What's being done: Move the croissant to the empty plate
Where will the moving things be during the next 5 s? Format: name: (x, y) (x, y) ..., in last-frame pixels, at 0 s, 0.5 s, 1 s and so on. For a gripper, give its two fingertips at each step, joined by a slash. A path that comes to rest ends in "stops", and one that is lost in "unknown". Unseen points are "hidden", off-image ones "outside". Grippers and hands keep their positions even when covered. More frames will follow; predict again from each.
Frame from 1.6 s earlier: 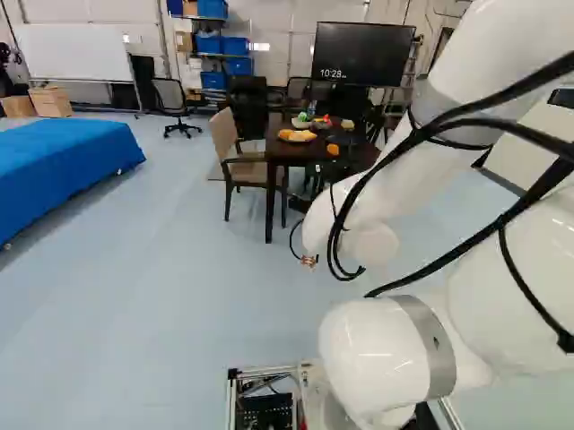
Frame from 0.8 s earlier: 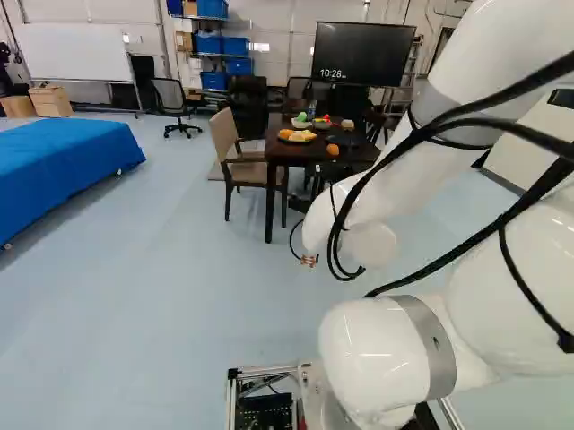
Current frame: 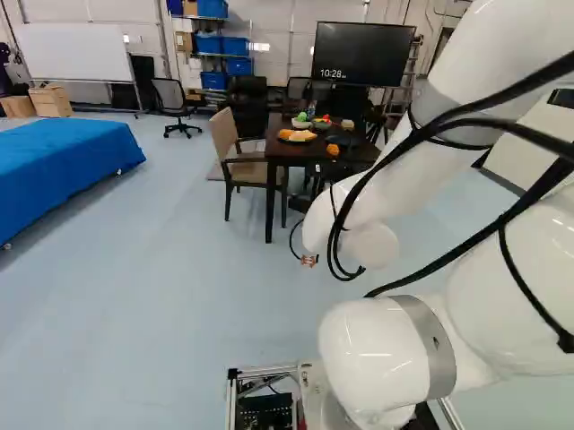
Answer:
orange-brown croissant: (333, 150) (333, 151) (334, 153) (330, 159) (323, 166) (312, 176) (306, 188) (307, 197) stops
robot's right gripper: (296, 197)/(335, 197) (296, 197)/(335, 197) (296, 197)/(335, 197) (296, 197)/(335, 197) (296, 197)/(335, 197) (296, 197)/(335, 197) (296, 197)/(335, 197) (296, 197)/(335, 197) (296, 197)/(335, 196) (297, 187)/(334, 188) (297, 185)/(333, 186)

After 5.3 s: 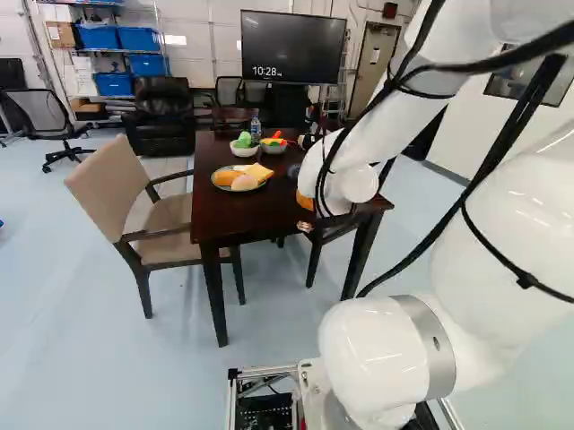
robot's right gripper: (296, 184)/(332, 186) (295, 184)/(330, 186) (294, 182)/(329, 185) (293, 181)/(327, 185) (290, 180)/(325, 185) (289, 186)/(324, 192) (292, 193)/(328, 199) (297, 188)/(331, 195) (297, 190)/(330, 190) (298, 196)/(329, 191) (297, 195)/(328, 190)

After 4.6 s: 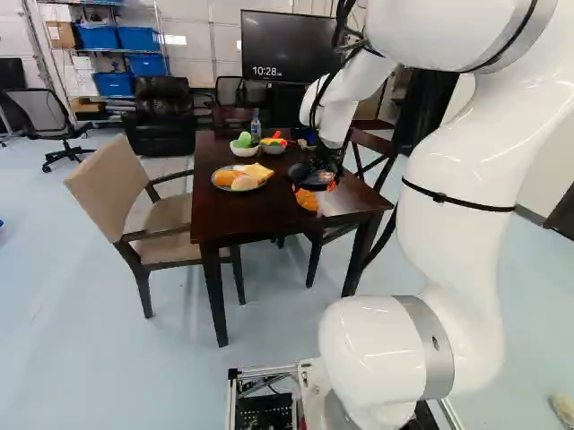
orange-brown croissant: (307, 200) (307, 200) (307, 200) (307, 200) (309, 200) (310, 200) (311, 198) (311, 195) (313, 189) (318, 179) (321, 171)
robot's right gripper: (298, 197)/(329, 192) (297, 195)/(327, 190) (296, 200)/(326, 195) (297, 200)/(325, 196) (300, 202)/(321, 198) (303, 202)/(318, 200) (303, 202)/(318, 200) (303, 201)/(318, 198) (305, 191)/(320, 188) (311, 179)/(325, 178) (313, 172)/(328, 172)

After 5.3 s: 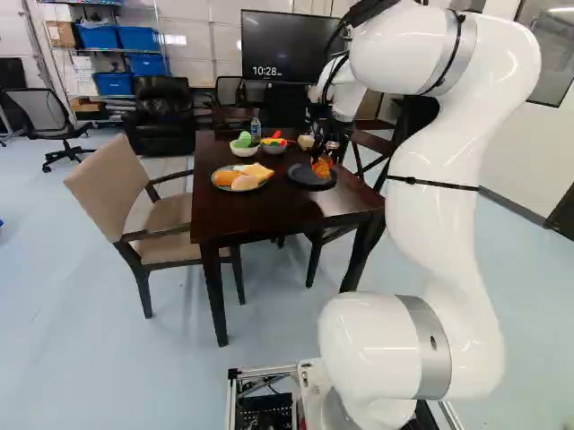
robot's right gripper: (314, 169)/(328, 169) (316, 165)/(330, 165) (314, 169)/(327, 169) (313, 174)/(326, 174) (310, 173)/(330, 173) (308, 168)/(334, 168) (309, 161)/(336, 161) (309, 156)/(337, 156) (310, 149)/(338, 150) (311, 143)/(340, 144) (311, 144)/(339, 144)

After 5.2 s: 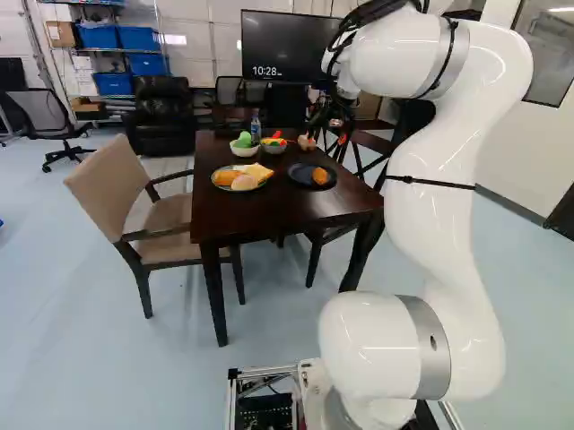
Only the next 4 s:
robot's right gripper: (310, 144)/(339, 145) (309, 147)/(339, 147) (308, 151)/(338, 150) (306, 158)/(337, 156) (303, 167)/(336, 165) (301, 176)/(335, 175) (299, 185)/(335, 184) (297, 192)/(335, 191) (296, 196)/(335, 196)

